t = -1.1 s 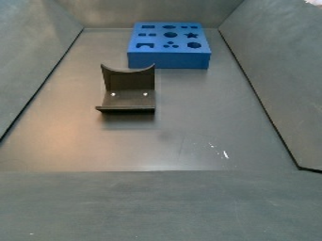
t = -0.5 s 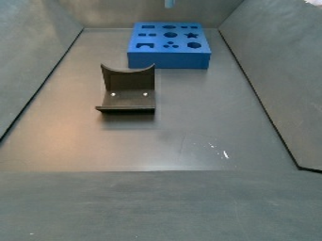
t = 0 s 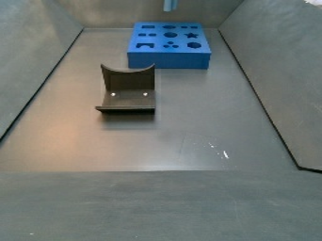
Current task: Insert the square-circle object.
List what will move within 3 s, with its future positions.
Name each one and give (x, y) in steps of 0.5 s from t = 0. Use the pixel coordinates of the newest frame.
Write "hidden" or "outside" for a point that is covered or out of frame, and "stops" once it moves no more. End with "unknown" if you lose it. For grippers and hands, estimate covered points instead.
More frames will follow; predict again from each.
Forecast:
light blue square-circle peg: (170, 5) (172, 8) (174, 11) (179, 12) (190, 13) (192, 13) (194, 13)

